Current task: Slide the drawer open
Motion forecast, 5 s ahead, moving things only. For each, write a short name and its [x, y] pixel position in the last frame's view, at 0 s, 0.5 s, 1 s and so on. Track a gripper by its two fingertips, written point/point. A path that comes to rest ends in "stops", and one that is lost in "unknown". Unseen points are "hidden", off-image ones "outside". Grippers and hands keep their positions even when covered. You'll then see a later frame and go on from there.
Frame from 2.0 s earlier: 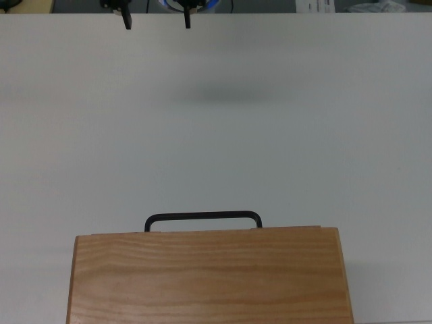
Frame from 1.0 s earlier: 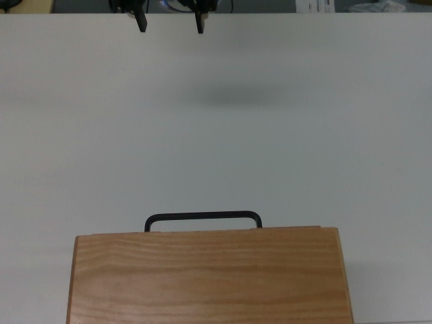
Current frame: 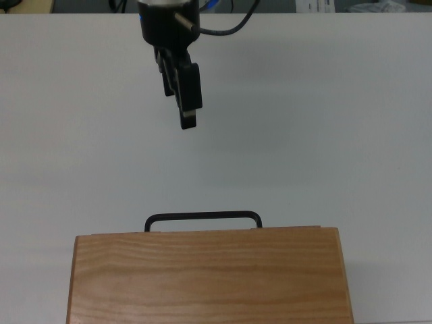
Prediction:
wooden drawer with black handle: [209, 316] [209, 316] [209, 316] [209, 314] [209, 306] [209, 298] [208, 267] [206, 230] [205, 198] [204, 174] [204, 165]
gripper: [172, 96]/[188, 126] [180, 140]/[192, 168] [184, 173]/[194, 200] [191, 193]/[200, 220] [205, 209]/[211, 225] [213, 215]/[214, 218] [217, 189]/[219, 192] [211, 157]/[212, 160] [208, 130]/[209, 132] [207, 105]/[208, 107] [209, 95]/[211, 99]

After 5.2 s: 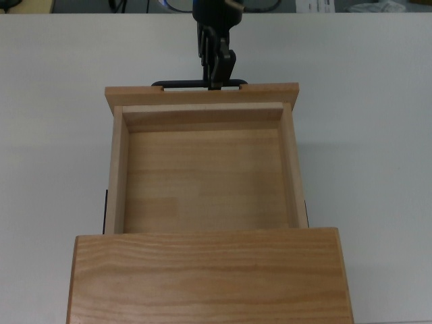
gripper: [210, 89]/[214, 97] [208, 72]/[223, 93] [203, 33]/[242, 50] [190, 16]/[239, 13] [180, 1]/outside outside [165, 6]/[216, 1] [164, 5]/[216, 0] [166, 2]/outside [164, 6]/[217, 0] [151, 13]/[204, 7]

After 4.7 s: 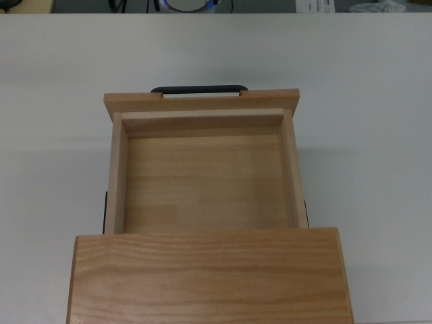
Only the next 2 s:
gripper: [160, 8]/[212, 2] [146, 15]/[200, 10] stops

